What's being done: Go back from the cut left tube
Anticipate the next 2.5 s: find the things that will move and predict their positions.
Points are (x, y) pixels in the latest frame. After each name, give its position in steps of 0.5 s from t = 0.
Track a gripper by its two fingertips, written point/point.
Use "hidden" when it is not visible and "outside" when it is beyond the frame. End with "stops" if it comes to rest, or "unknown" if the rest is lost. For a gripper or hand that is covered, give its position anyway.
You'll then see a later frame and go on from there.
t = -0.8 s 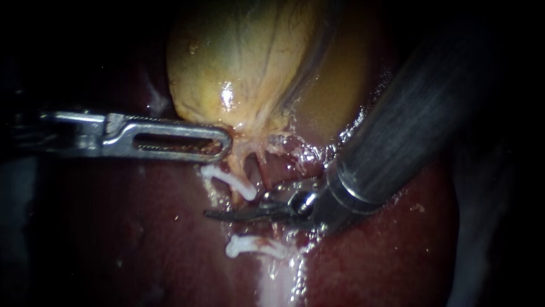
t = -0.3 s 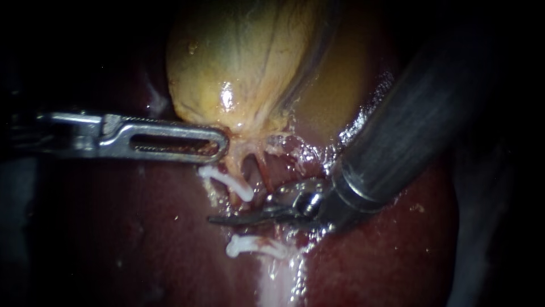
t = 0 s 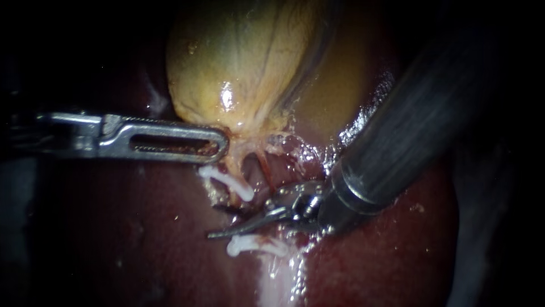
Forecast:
cut tube with white clip: (233, 177) (233, 177) (231, 176) (231, 176) (240, 181) (250, 188)
left gripper: (228, 146)/(227, 141) (228, 146)/(227, 141) (226, 144)/(224, 139) (225, 144)/(224, 139) (237, 151)/(236, 145) (252, 159)/(251, 153)
right gripper: (206, 236)/(213, 207) (203, 235)/(208, 203) (257, 233)/(254, 192) (308, 222)/(299, 173) (336, 207)/(326, 157) (338, 207)/(328, 158)

